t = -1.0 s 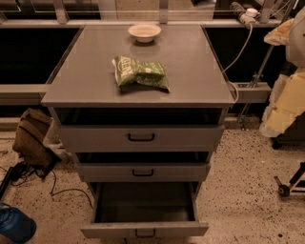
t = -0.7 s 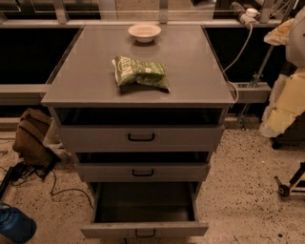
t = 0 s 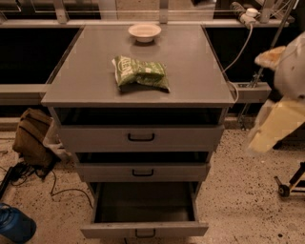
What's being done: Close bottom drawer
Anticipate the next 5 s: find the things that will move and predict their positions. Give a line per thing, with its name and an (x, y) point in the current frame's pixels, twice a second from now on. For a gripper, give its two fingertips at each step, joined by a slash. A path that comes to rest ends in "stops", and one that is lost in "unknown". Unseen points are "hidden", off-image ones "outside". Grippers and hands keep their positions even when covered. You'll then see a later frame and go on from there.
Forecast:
robot gripper: (251, 151)/(255, 61) (224, 177)/(233, 98) (222, 178)/(231, 101) (202, 192)/(217, 126) (191, 202)/(207, 143) (181, 211)/(200, 155) (172, 220)/(192, 166) (165, 228)/(187, 176) (161, 234)/(184, 183) (157, 241)/(181, 200) (157, 242)/(181, 207)

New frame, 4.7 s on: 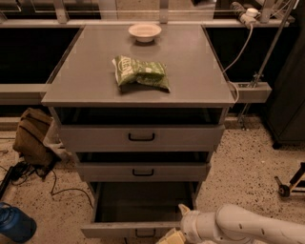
grey drawer with black handle: (145, 211) (145, 211) (145, 211) (145, 211) (145, 211) (145, 211) (145, 211) (145, 211) (145, 209) (145, 205) (145, 201)
robot gripper: (155, 242)/(180, 205) (157, 242)/(181, 208) (159, 242)/(183, 211) (161, 242)/(184, 216) (163, 242)/(185, 223) (164, 242)/(186, 230) (165, 242)/(188, 235) (165, 242)/(188, 236) (162, 242)/(185, 230) (160, 242)/(183, 227) (157, 241)/(179, 221)

